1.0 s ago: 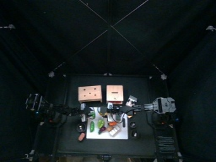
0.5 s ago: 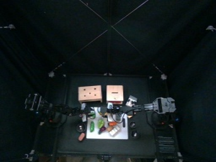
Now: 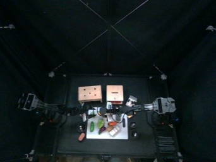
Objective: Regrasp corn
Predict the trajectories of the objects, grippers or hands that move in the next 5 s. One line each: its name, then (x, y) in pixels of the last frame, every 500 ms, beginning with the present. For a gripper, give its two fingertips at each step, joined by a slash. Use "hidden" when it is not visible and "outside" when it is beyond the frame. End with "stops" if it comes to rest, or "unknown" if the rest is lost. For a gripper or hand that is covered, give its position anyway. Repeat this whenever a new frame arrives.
yellow and green toy corn: (101, 113) (100, 113) (99, 114) (98, 114) (98, 114) (98, 114) (98, 114) (98, 113) (98, 113) (100, 109) (100, 108)
robot's left gripper: (96, 109)/(96, 116) (96, 109)/(97, 117) (97, 109)/(98, 116) (98, 109)/(99, 117) (99, 109)/(100, 117) (99, 110)/(100, 117) (99, 110)/(100, 116) (99, 110)/(100, 116) (99, 110)/(99, 116) (98, 107)/(99, 113) (97, 106)/(99, 111)

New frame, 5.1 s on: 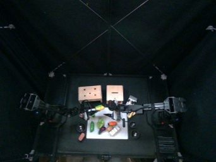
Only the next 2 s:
yellow and green toy corn: (100, 108) (99, 109) (99, 112) (99, 114) (99, 116)
robot's left gripper: (97, 106)/(98, 111) (96, 107)/(97, 112) (97, 111)/(97, 117) (98, 114)/(97, 120) (98, 114)/(97, 120)

